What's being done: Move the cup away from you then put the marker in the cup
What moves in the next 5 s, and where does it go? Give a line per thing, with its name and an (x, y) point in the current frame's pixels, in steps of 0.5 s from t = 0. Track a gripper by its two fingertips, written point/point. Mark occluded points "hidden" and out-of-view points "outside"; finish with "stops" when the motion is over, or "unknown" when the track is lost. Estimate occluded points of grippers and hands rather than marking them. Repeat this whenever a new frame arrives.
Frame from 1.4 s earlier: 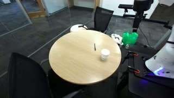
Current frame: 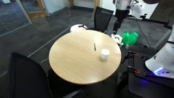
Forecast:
gripper: (118, 28)/(115, 34) (113, 34)/(109, 39) (112, 38)/(109, 43) (112, 38)/(109, 43) (112, 39)/(110, 44) (112, 41)/(110, 46) (111, 44)/(108, 49) (110, 47)/(108, 52) (109, 48)/(107, 53) (107, 50)/(106, 53) (105, 51)/(105, 51)

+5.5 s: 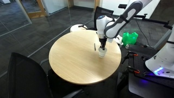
white paper cup: (103, 52) (98, 48) (95, 48) (90, 48) (86, 48) (83, 48) (82, 48) (81, 49) stops
gripper: (104, 50)/(103, 50) (100, 46)/(100, 46) (97, 46)/(97, 46) (95, 47)/(94, 47) (89, 47)/(89, 47) (86, 47)/(86, 47) (85, 47)/(85, 47) (84, 48)/(84, 48) (85, 47)/(82, 48) (86, 46)/(79, 48) (86, 42)/(79, 44)

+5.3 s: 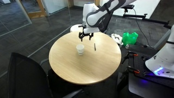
gripper: (89, 40)/(82, 41) (93, 39)/(86, 40) (96, 41)/(89, 42) (98, 43)/(91, 44) (99, 45)/(93, 45) (99, 46)/(93, 46) (98, 47)/(94, 47) (96, 47)/(95, 47) (95, 47)/(95, 47) (97, 47)/(93, 47) (98, 46)/(93, 47)

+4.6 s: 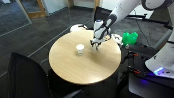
black marker: (96, 47) (96, 47) (96, 47) (96, 47) (95, 46) (93, 42) (95, 37) (94, 36) (91, 35) (91, 34) (89, 33)
gripper: (97, 47)/(93, 47) (98, 46)/(93, 47) (97, 47)/(94, 47) (98, 47)/(95, 47) (96, 46)/(95, 46) (93, 42)/(93, 42) (96, 38)/(95, 38) (97, 35)/(96, 36) (92, 35)/(91, 36) (91, 35)/(91, 35) (89, 34)/(88, 34)

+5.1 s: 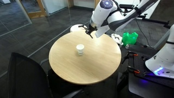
black marker: (89, 33) (87, 35) (87, 37) (85, 38) (84, 39) (82, 40) (80, 41) (80, 43) (80, 45) hidden hidden
gripper: (89, 34)/(88, 34) (88, 36)/(87, 36) (87, 38)/(86, 39) (86, 39)/(85, 40) (85, 40)/(84, 41) (83, 41)/(82, 42) (81, 42)/(80, 42) (81, 43)/(80, 44) (81, 45)/(80, 45) (81, 45)/(78, 46) (83, 44)/(76, 46)

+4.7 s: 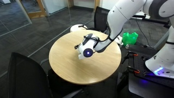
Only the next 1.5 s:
gripper: (82, 45)/(77, 46) (83, 44)/(75, 46) (82, 41)/(74, 43) (84, 35)/(76, 37)

